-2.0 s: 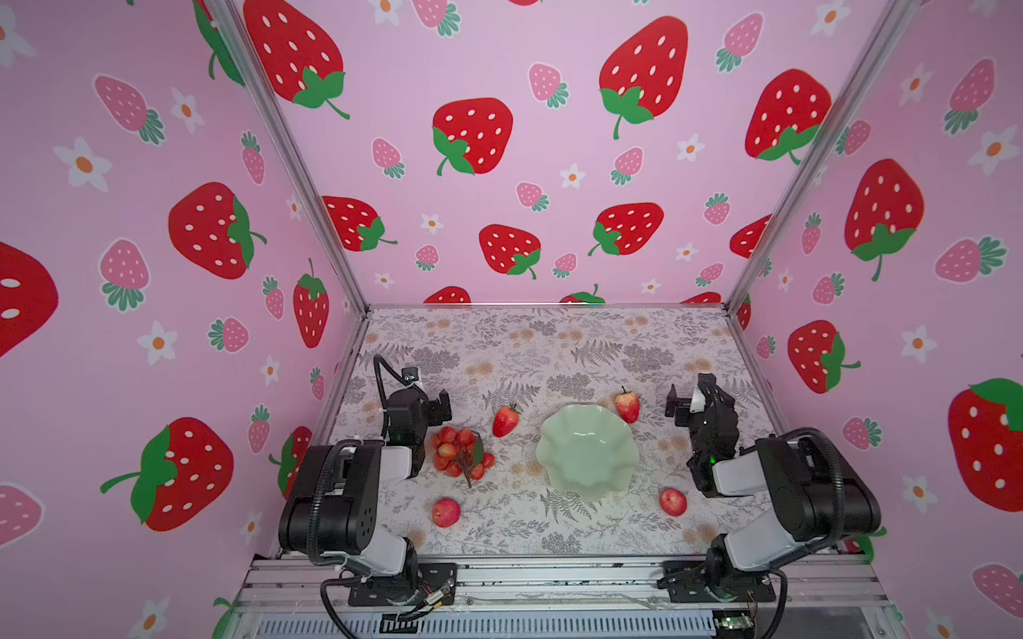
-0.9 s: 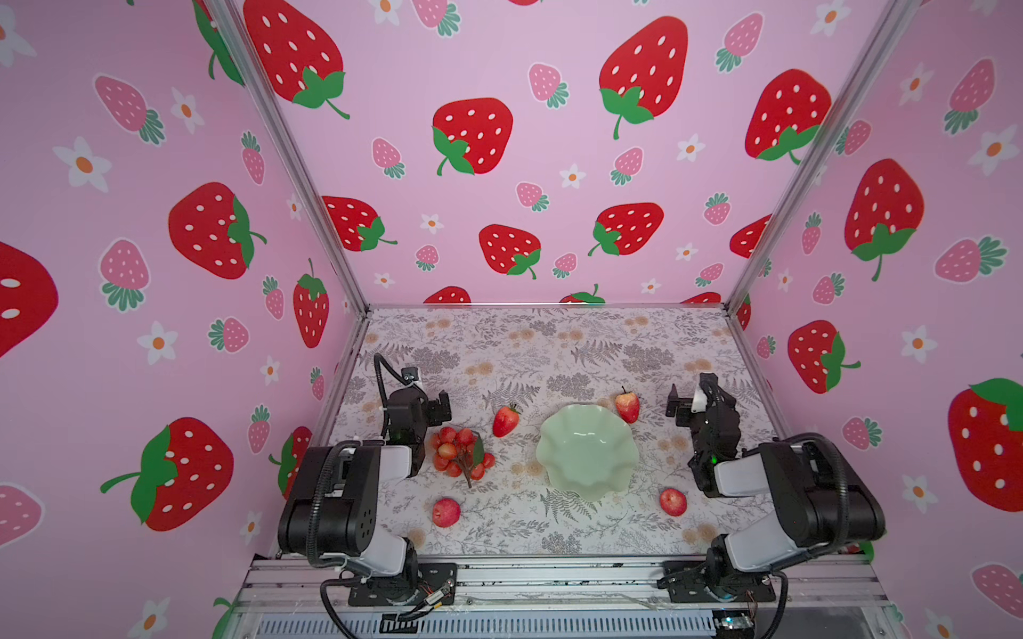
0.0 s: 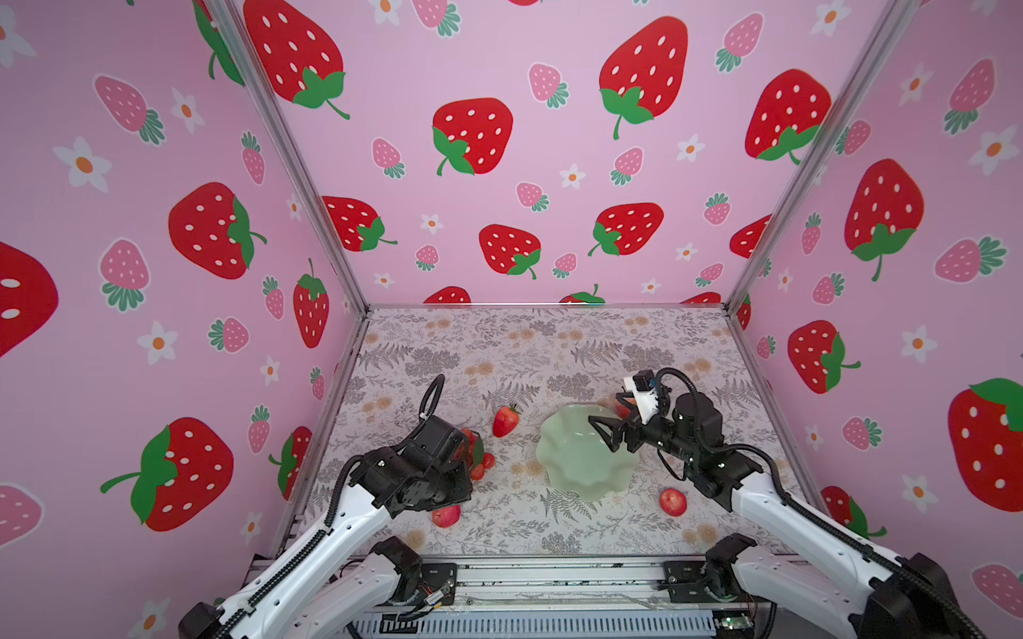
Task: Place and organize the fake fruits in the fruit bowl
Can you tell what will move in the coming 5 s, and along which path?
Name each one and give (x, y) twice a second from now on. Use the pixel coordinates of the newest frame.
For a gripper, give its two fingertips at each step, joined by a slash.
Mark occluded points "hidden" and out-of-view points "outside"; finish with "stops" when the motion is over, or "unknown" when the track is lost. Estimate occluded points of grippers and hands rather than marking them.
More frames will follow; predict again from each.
bunch of red lychees with leaf: (460, 454) (460, 454) (460, 454) (479, 432) (523, 430) (581, 440) (590, 453) stops
left gripper: (443, 478)/(470, 487) (451, 466)/(478, 478) (457, 460)/(478, 470) (473, 433)/(488, 450) (516, 425)/(524, 446) (576, 431)/(577, 455) (586, 442)/(585, 464) (576, 425)/(566, 456) (502, 416)/(522, 436) (494, 415)/(516, 430) (496, 415)/(516, 428)
right gripper: (588, 419)/(617, 395) (572, 447)/(591, 412) (569, 447)/(588, 412) (567, 441)/(586, 405) (587, 436)/(609, 410) (621, 433)/(650, 423) (620, 433)/(649, 425) (607, 427)/(636, 416) (577, 409)/(605, 391) stops

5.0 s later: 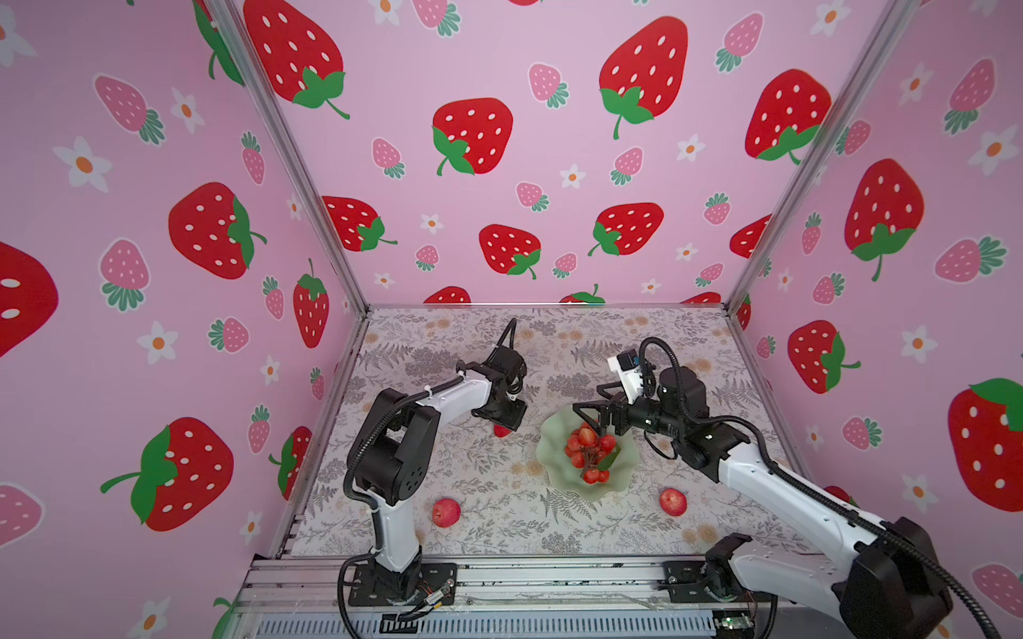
red strawberry: (505, 420) (516, 406) (563, 422) stops
red and yellow pear: (627, 406) (627, 406) (627, 406) (627, 406) (627, 406) (627, 406) (627, 406) (627, 406) (628, 405) (620, 389) (597, 399)
left gripper: (496, 415)/(516, 428) (510, 401)/(526, 415) (571, 417)/(559, 438) (573, 422)/(561, 442) (576, 422)/(564, 444) (579, 423)/(561, 448) (592, 449)/(565, 472) (595, 457)/(567, 479) (595, 454)/(567, 476) (591, 451)/(567, 475) (583, 445)/(562, 472)
right gripper: (572, 406)/(598, 388) (585, 407)/(609, 388) (588, 414)/(612, 396) (592, 413)/(615, 396) (593, 410)/(618, 395) (617, 401)/(633, 393) (621, 406)/(631, 392) (619, 410)/(626, 393) (619, 408)/(624, 393) (609, 393)/(626, 382) (586, 403)/(607, 393)

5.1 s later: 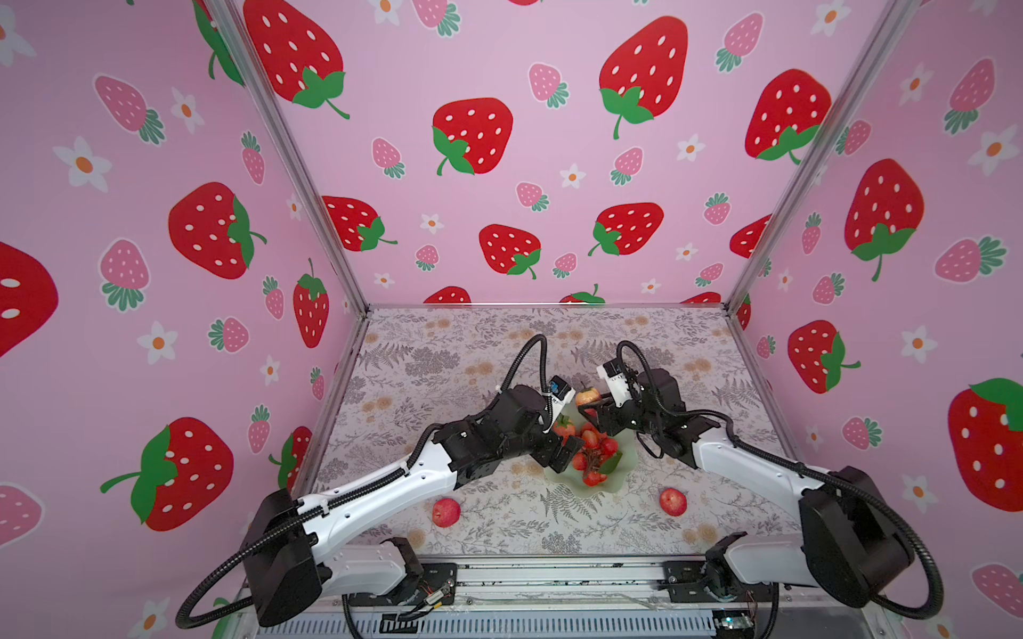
left gripper: (580, 443)/(559, 471) (577, 446)/(556, 474) (575, 447)/(555, 476) (561, 447)/(542, 478) (555, 447)/(537, 479) (509, 472)/(510, 489) (462, 496)/(483, 499) (434, 513)/(465, 507) (458, 499)/(482, 499) (523, 455)/(530, 471) (556, 436)/(559, 461)
right gripper: (579, 409)/(599, 398) (574, 415)/(593, 403) (574, 417)/(593, 401) (580, 415)/(599, 401) (590, 414)/(609, 401) (584, 427)/(601, 405) (579, 440)/(593, 410) (575, 448)/(588, 413) (582, 444)/(597, 414) (598, 433)/(621, 416) (608, 430)/(634, 421)

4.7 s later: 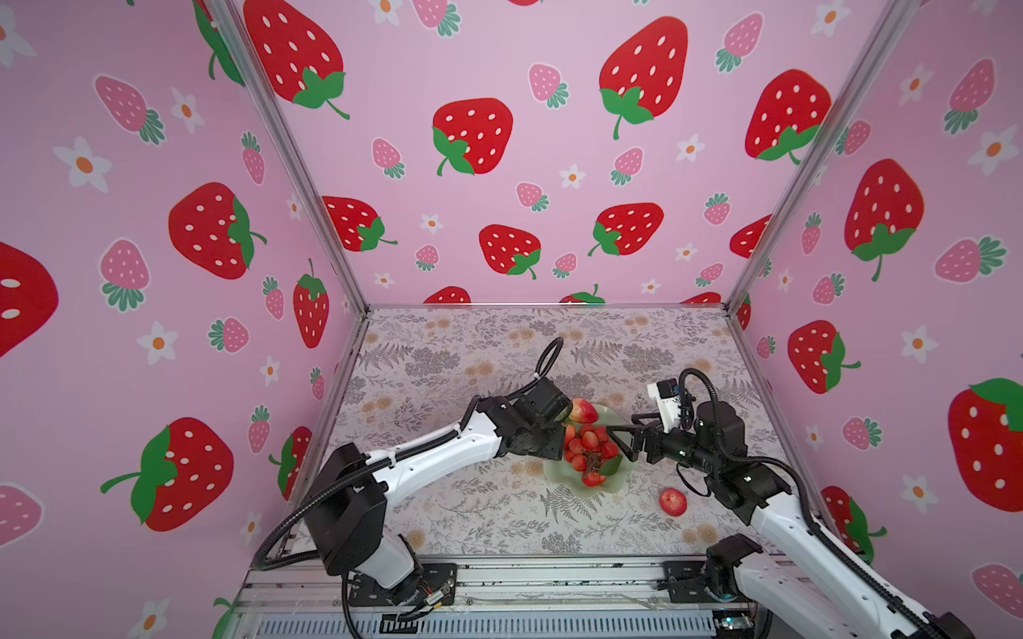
round red apple: (673, 502) (673, 502) (673, 502) (673, 502) (673, 502) hidden hidden (627, 422) (616, 424) stops
left gripper: (553, 435)/(553, 458) (559, 438)/(563, 463) (575, 449)/(567, 477) (598, 471)/(570, 497) (603, 488)/(568, 511) (596, 489)/(561, 514) (592, 482)/(560, 509) (586, 471)/(562, 500) (583, 466)/(563, 495) (582, 465)/(561, 495) (572, 461)/(553, 489)
right gripper: (606, 428)/(631, 417) (609, 432)/(637, 424) (622, 443)/(646, 437) (637, 471)/(661, 462) (648, 500)/(675, 486) (655, 507)/(680, 490) (645, 483)/(667, 469) (619, 433)/(638, 422) (604, 428)/(623, 417) (601, 424)/(624, 413) (606, 416)/(629, 407)

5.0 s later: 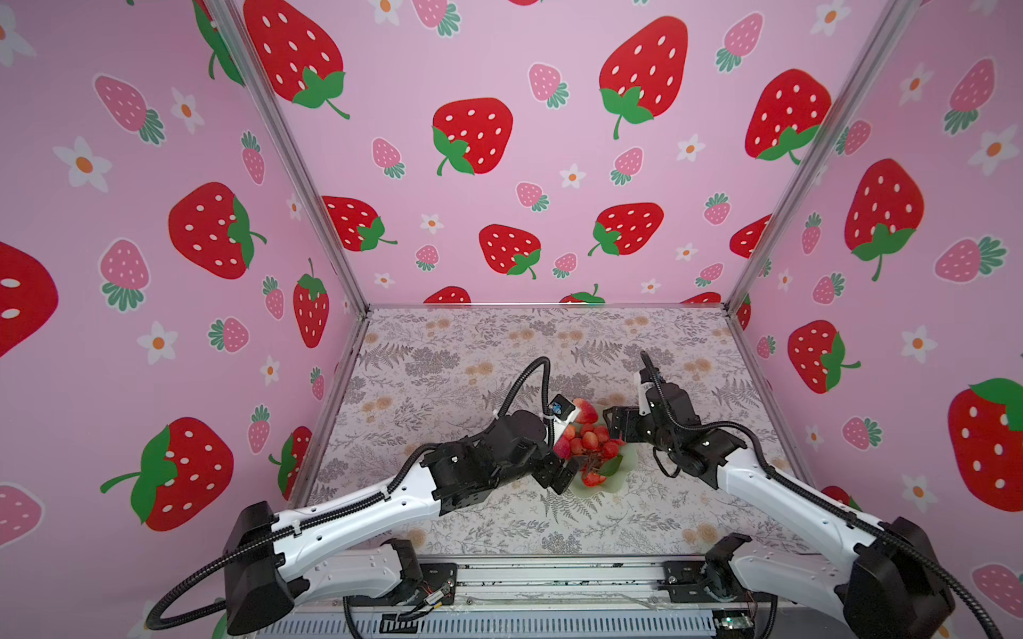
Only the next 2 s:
left gripper: (579, 463)/(558, 492) (475, 436)/(491, 446) (413, 415)/(450, 414) (413, 404)/(449, 403) (414, 392)/(448, 392)
right gripper: (603, 417)/(625, 407) (651, 410)/(679, 405) (678, 403)/(710, 401) (675, 395)/(707, 394) (672, 387)/(704, 386)

